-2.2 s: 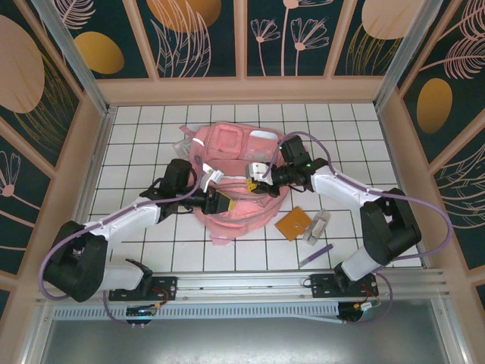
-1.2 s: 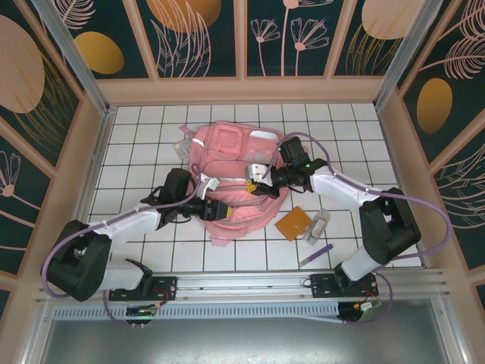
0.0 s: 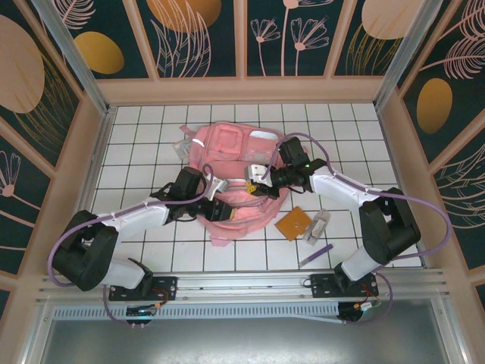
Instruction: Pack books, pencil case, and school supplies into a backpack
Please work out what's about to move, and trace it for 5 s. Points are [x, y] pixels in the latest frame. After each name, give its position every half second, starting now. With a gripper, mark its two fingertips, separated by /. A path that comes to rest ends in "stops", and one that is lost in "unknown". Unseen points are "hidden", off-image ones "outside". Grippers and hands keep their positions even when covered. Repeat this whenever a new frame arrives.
pink backpack: [238, 180] [238, 180] [242, 177] [244, 177] [245, 177] [252, 179] [257, 181] [261, 183] [264, 184] [264, 185] [262, 189]
small orange notebook: [293, 224] [293, 224] [293, 224] [293, 224] [293, 224] [295, 225] [302, 225] [312, 224] [318, 223] stops
small clear stationery case: [317, 227] [317, 227] [317, 227] [317, 227] [317, 227] [317, 227] [323, 228] [332, 229] [337, 230] stops
left gripper: [235, 212]/[233, 215] [231, 208]/[230, 211] [213, 200]/[211, 203] [214, 200]/[213, 203] [216, 199]/[214, 202] [213, 195]/[212, 198] [217, 195]/[216, 198] [226, 197]/[225, 200] [229, 198]/[228, 201] [224, 194]/[223, 197] [218, 183]/[217, 186]
right gripper: [247, 186]/[249, 190] [249, 185]/[250, 190] [254, 193]/[255, 197] [242, 192]/[244, 196] [231, 191]/[233, 195] [254, 200]/[255, 204] [259, 205]/[261, 209] [252, 207]/[254, 212] [248, 206]/[251, 210] [251, 202]/[253, 207] [255, 204]/[257, 208]

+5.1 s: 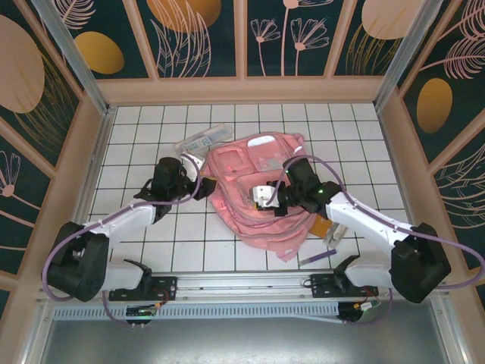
pink backpack: [262, 190] [262, 190] [262, 190] [261, 189] [261, 179] stops
small orange notebook: [318, 223] [318, 221] [318, 221] [318, 221] [322, 215] [322, 215] [322, 215] [322, 215] [321, 213] [311, 201] [282, 183]
left gripper: [217, 180]/[216, 184] [217, 157]/[217, 165] [255, 192]/[251, 199] [262, 215]/[258, 222] [255, 192]/[252, 196] [242, 171]/[239, 175] [243, 171]/[241, 175] [244, 171]/[242, 175] [242, 175]/[240, 179] [242, 170]/[240, 174] [244, 158]/[243, 162]
right gripper: [255, 204]/[258, 209] [255, 175]/[262, 186] [305, 146]/[305, 154] [311, 167]/[333, 190] [319, 167]/[342, 195] [339, 177]/[361, 215] [321, 185]/[348, 218] [304, 201]/[334, 225] [308, 204]/[329, 220] [304, 193]/[317, 204] [283, 175]/[295, 188]

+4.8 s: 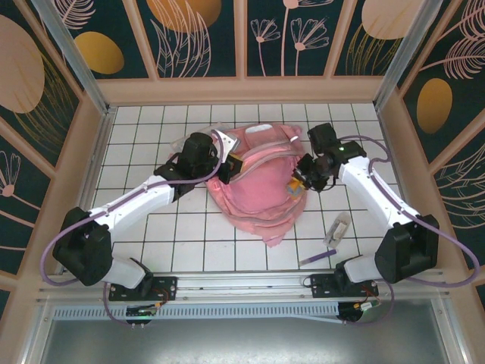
pink backpack: [258, 179] [260, 177] [260, 177] [261, 175] [258, 171] stops
small orange notebook: [296, 186] [262, 179] [260, 180] [259, 179] [256, 166] hidden hidden hidden hidden hidden hidden
clear plastic pencil case: [200, 140] [200, 140] [200, 140] [200, 140] [198, 140] [197, 140] [197, 140] [197, 140] [197, 140] [195, 142] [186, 157]
left gripper: [243, 160]/[242, 164] [245, 155]/[244, 159] [244, 156]/[243, 160] [245, 154]/[244, 158] [245, 153]/[245, 157] [249, 146]/[248, 150] [250, 144]/[250, 148] [252, 144]/[251, 148] [243, 138]/[242, 143] [208, 114]/[207, 123] [193, 139]/[193, 149]
right gripper: [293, 178]/[302, 188] [270, 169]/[284, 189] [263, 170]/[279, 194] [260, 175]/[271, 193] [257, 167]/[266, 179] [257, 159]/[263, 169] [254, 157]/[259, 167] [259, 155]/[265, 166] [277, 147]/[287, 164] [302, 126]/[310, 137] [272, 129]/[283, 140]

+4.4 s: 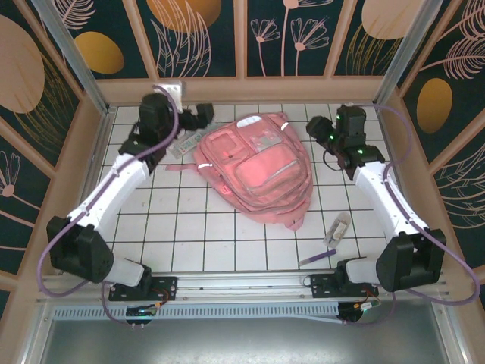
clear plastic pencil case: [197, 140] [188, 154] [179, 169] [178, 195] [180, 208] [185, 211] [191, 216] [194, 213] [268, 121] [340, 119] [336, 135]
left gripper: [211, 108]/[210, 118] [196, 134]/[196, 144] [180, 160]/[182, 169] [179, 190]/[182, 199] [177, 204]/[181, 211] [178, 210]/[181, 218] [186, 220]/[187, 227] [188, 205]/[191, 213] [212, 153]/[223, 163] [277, 192]/[268, 199] [272, 176]/[266, 181]
right gripper: [308, 125]/[315, 136] [278, 128]/[289, 140] [247, 131]/[262, 143] [213, 143]/[229, 152] [194, 175]/[209, 180] [190, 195]/[205, 196] [190, 198]/[202, 198] [192, 197]/[196, 199] [277, 115]/[280, 119] [345, 125]/[348, 130] [342, 138]/[345, 144]

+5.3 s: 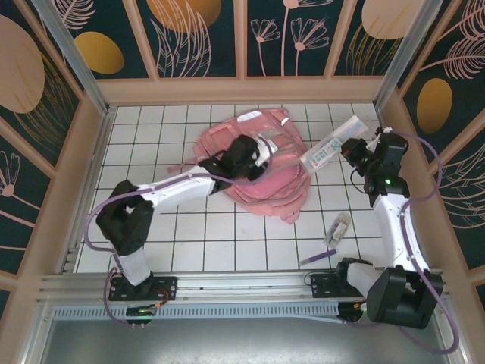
pink backpack: [256, 162] [262, 162] [264, 161] [265, 160] [265, 160] [264, 159] [263, 159] [255, 166] [244, 177] stops
clear plastic pencil case: [333, 145] [293, 165] [262, 152] hidden hidden hidden hidden hidden hidden hidden hidden
left gripper: [268, 166]/[265, 170] [263, 128]/[260, 132] [267, 129]/[265, 134] [268, 130]/[265, 135] [268, 133]/[266, 137] [276, 158]/[274, 164] [252, 151]/[254, 161] [245, 167]/[243, 173] [251, 197]/[248, 205] [258, 206]/[255, 213] [256, 199]/[254, 203]
right gripper: [341, 146]/[344, 152] [305, 159]/[309, 164] [272, 149]/[276, 157] [275, 148]/[281, 159] [302, 155]/[310, 175] [325, 184]/[339, 205] [294, 168]/[299, 176] [282, 157]/[284, 164] [276, 143]/[278, 150] [276, 162]/[277, 168] [268, 188]/[269, 194]

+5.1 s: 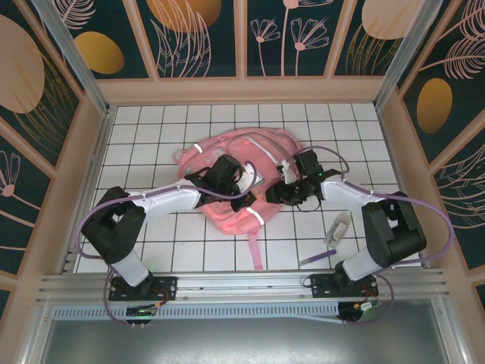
left gripper: [256, 197]/[254, 201] [256, 200]/[254, 204] [256, 203]/[254, 207] [255, 202]/[253, 206] [255, 196]/[252, 201] [252, 204]/[249, 209] [251, 209]/[248, 214] [250, 206]/[247, 210] [245, 204]/[242, 209] [239, 200]/[236, 205] [226, 191]/[224, 197]
right gripper: [266, 193]/[268, 199] [267, 193]/[269, 199] [269, 193]/[270, 199] [263, 197]/[265, 204] [256, 200]/[259, 208] [256, 199]/[260, 206] [258, 197]/[261, 205] [257, 198]/[261, 205] [257, 200]/[260, 207] [257, 201]/[260, 208] [264, 196]/[266, 203]

